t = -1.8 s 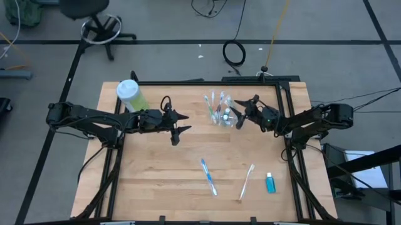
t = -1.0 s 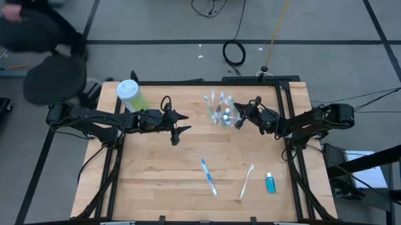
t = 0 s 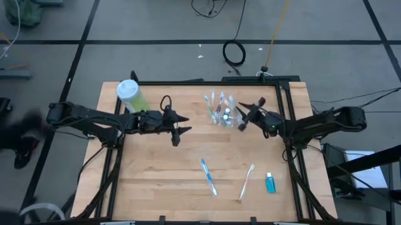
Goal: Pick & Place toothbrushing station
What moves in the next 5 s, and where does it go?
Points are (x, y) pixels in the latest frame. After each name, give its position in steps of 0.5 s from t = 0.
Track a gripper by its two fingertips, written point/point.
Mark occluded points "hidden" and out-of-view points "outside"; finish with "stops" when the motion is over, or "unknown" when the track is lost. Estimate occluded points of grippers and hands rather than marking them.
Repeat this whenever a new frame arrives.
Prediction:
blue wrapped toothbrush: (209, 178) (209, 178) (209, 178) (209, 178) (213, 162) (217, 142) (221, 123) (222, 111) (221, 107) stops
robot's left gripper: (189, 120)/(192, 128) (204, 152)/(203, 161) (216, 166)/(212, 174) (215, 179)/(210, 187) (215, 178)/(212, 182) (219, 162)/(219, 163) (223, 117)/(223, 117) (224, 104)/(224, 105) (223, 107)/(223, 108) (216, 101)/(220, 104) (207, 95)/(215, 102)
robot's right gripper: (236, 106)/(238, 103) (243, 100)/(246, 96) (243, 99)/(246, 96) (237, 108)/(239, 105) (237, 108)/(239, 105) (238, 105)/(241, 102) (238, 105)/(241, 102) (239, 104)/(241, 101) (239, 105)/(241, 101) (235, 113)/(237, 109) (232, 127)/(234, 123)

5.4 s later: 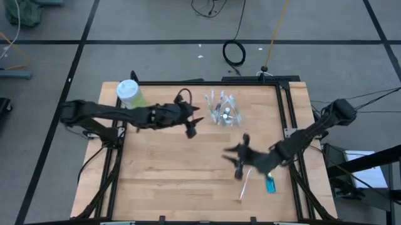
white wrapped toothbrush: (247, 182) (247, 182) (246, 181) (242, 178) (242, 178) (241, 176) (240, 150) (238, 124) (234, 108) (237, 112) (239, 115)
robot's right gripper: (223, 154)/(224, 149) (241, 178)/(244, 176) (250, 174)/(253, 173) (243, 166)/(247, 165) (239, 167)/(242, 166) (237, 165)/(241, 163) (237, 165)/(238, 163) (235, 133)/(235, 133) (236, 98)/(236, 98) (241, 103)/(241, 103) (240, 115)/(240, 114)

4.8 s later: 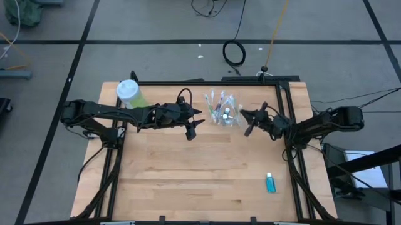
white wrapped toothbrush: (239, 115) (238, 115) (237, 111) (237, 111) (237, 111) (237, 111) (237, 111) (237, 111) (238, 108) (239, 104) (239, 100)
small blue mouthwash bottle: (270, 183) (270, 183) (270, 183) (270, 183) (270, 183) (270, 183) (271, 183) (260, 176) (248, 156) (239, 131) (230, 106)
green wrapped toothbrush: (236, 110) (236, 110) (236, 110) (236, 110) (236, 110) (236, 110) (236, 110) (236, 110) (236, 108) (236, 104) (236, 101)
clear plastic toothbrush holder: (226, 118) (226, 118) (226, 118) (226, 118) (226, 118) (226, 118) (226, 118) (226, 118) (226, 116) (226, 113) (227, 110)
robot's right gripper: (241, 111)/(241, 111) (242, 114)/(243, 112) (239, 126)/(242, 122) (236, 154)/(237, 149) (266, 174)/(269, 171) (268, 176)/(273, 173) (267, 177)/(271, 175) (258, 176)/(261, 174) (221, 137)/(223, 134) (222, 112)/(225, 110) (228, 101)/(231, 98)

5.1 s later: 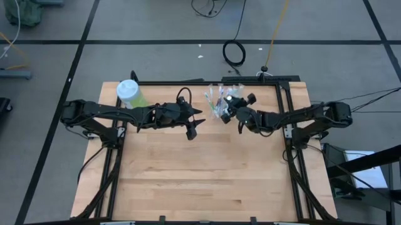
robot's left gripper: (202, 112)/(205, 119) (202, 112)/(205, 119) (202, 112)/(205, 119) (185, 106)/(188, 114) (159, 115)/(159, 124) (151, 128)/(150, 137) (156, 136)/(154, 145) stops
robot's right gripper: (228, 99)/(231, 97) (226, 102)/(229, 99) (225, 104)/(230, 100) (241, 111)/(242, 108) (260, 120)/(260, 120) (259, 139)/(259, 139) (254, 140)/(254, 139) stops

